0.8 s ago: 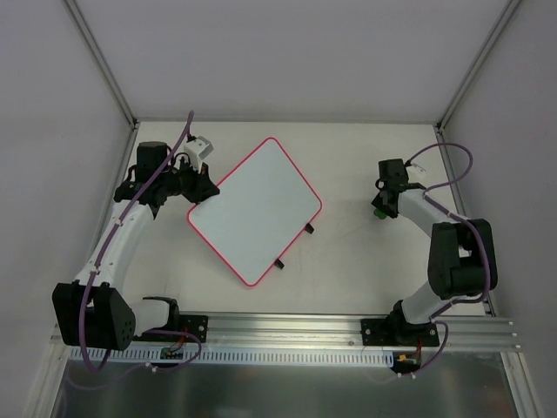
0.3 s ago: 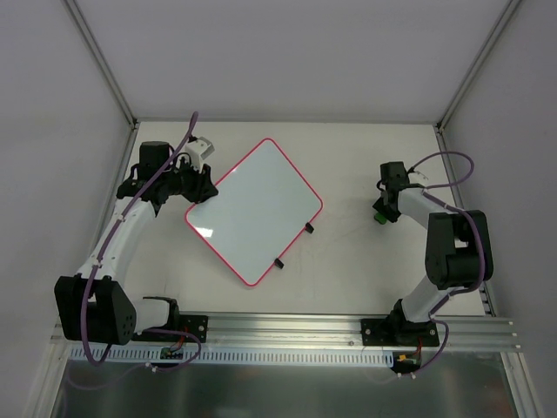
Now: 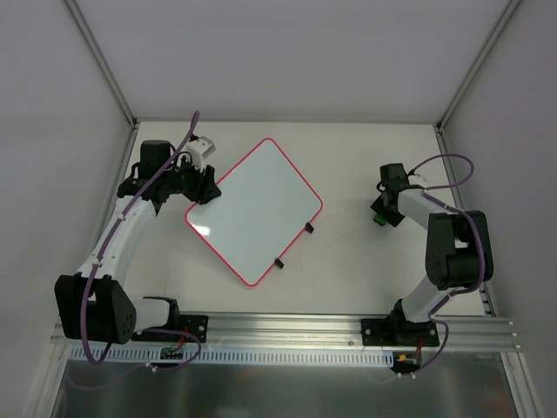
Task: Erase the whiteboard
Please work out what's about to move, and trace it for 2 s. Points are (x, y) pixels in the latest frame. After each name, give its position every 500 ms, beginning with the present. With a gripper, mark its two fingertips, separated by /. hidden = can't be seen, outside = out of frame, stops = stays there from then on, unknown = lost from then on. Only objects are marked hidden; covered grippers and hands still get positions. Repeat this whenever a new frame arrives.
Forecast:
robot's left gripper: (214, 185)/(221, 191) (201, 174)/(224, 189) (131, 143)/(171, 146) (39, 165)/(95, 158) (33, 180)/(90, 174)
robot's right gripper: (379, 211)/(389, 220) (375, 208)/(396, 226) (400, 176)/(426, 195) (459, 159)/(504, 171) (455, 165)/(503, 172)

